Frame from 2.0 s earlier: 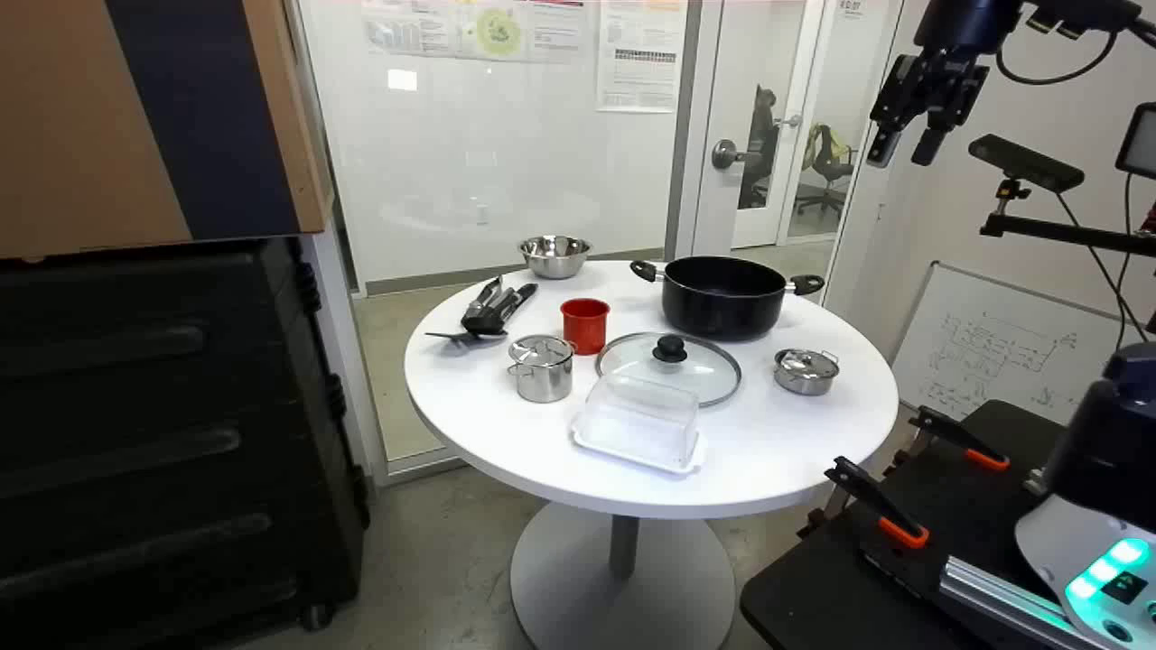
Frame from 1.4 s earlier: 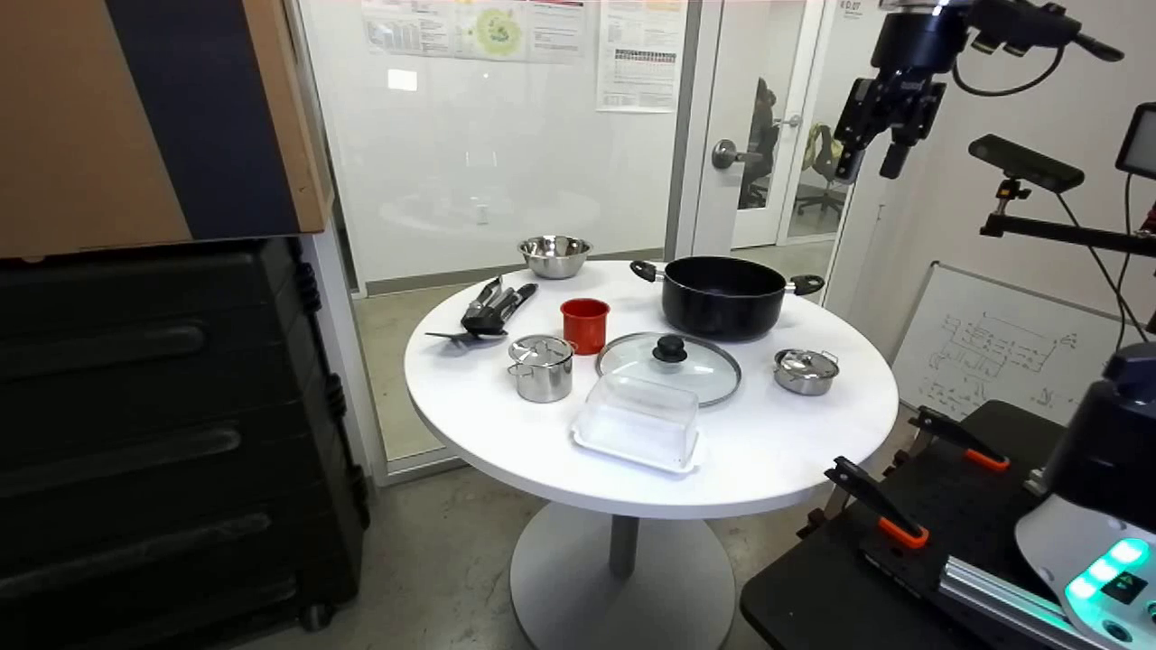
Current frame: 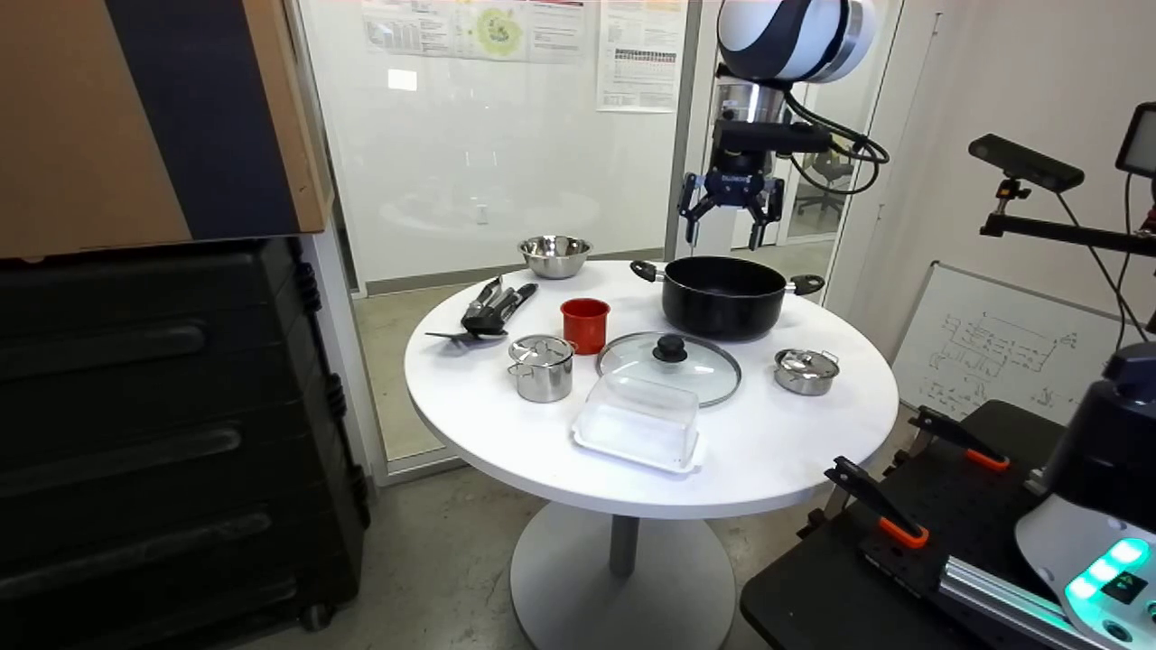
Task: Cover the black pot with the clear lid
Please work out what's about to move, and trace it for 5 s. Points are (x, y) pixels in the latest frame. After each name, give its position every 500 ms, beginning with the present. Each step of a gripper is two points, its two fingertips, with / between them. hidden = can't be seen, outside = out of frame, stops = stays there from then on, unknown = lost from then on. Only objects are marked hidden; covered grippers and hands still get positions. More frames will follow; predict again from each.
clear glass lid with black knob: (668, 370) (668, 370) (668, 370) (668, 370) (668, 370) (668, 370) (668, 370) (662, 367) (659, 367) (656, 346) (667, 311)
gripper: (750, 249)/(694, 247) (737, 283)/(683, 279) (715, 324)/(664, 316) (696, 336)/(647, 326) (684, 339)/(636, 330) (689, 344)/(641, 335) (685, 352)/(637, 344) (676, 352)/(649, 347) (673, 353)/(647, 349) (671, 331)/(642, 328) (688, 295)/(658, 290)

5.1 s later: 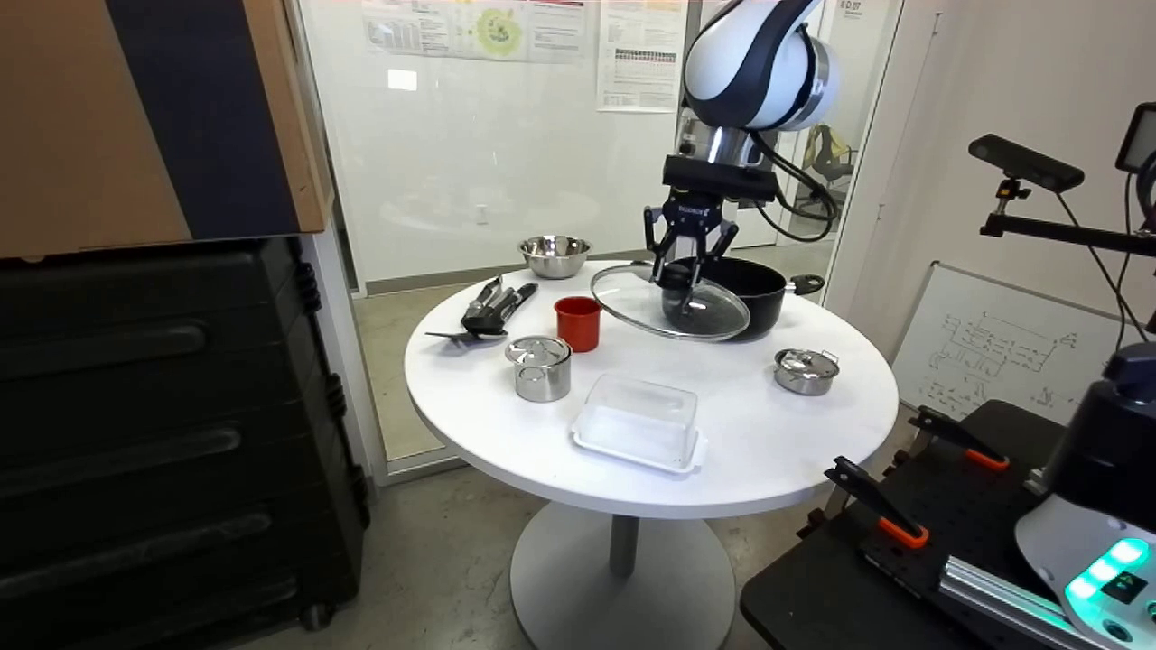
clear glass lid with black knob: (670, 302) (696, 262) (725, 241) (733, 242) (734, 251) (730, 258) (727, 265) stops
gripper: (689, 285)/(659, 280) (713, 242)/(684, 237) (746, 223)/(718, 220) (747, 229)/(722, 226) (750, 237)/(727, 235) (744, 245)/(722, 241) (740, 251)/(719, 248) (737, 256)/(716, 252) stops

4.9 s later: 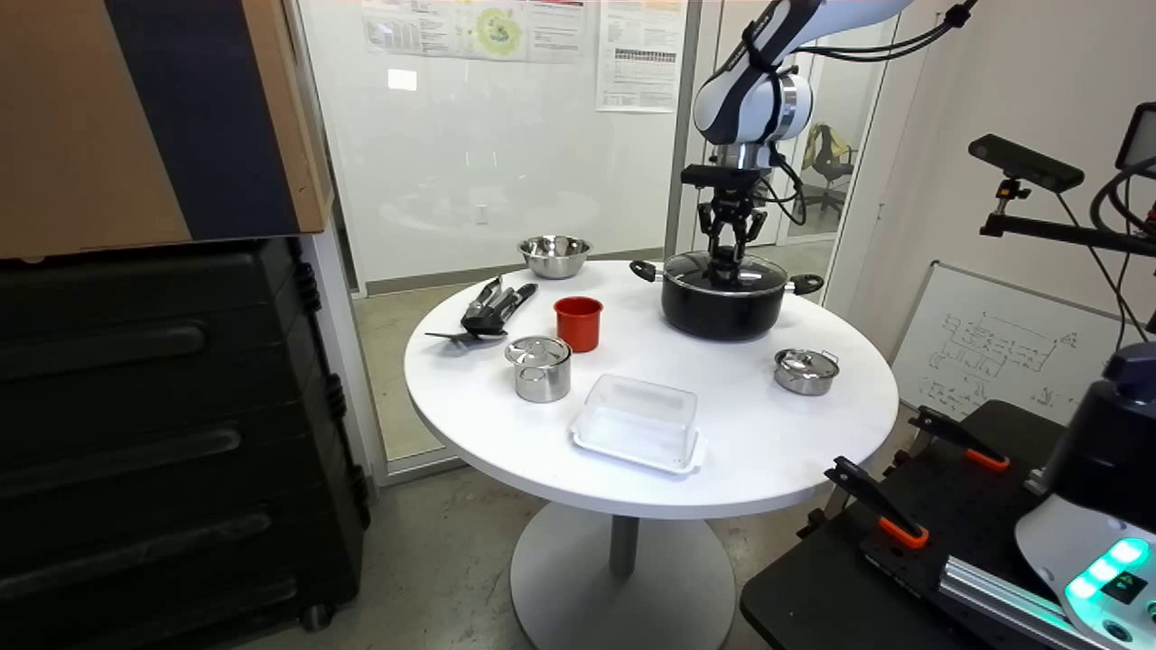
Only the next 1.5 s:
gripper: (737, 261)/(717, 257) (737, 263)/(713, 257) (737, 251)/(700, 239) (722, 219)/(680, 205)

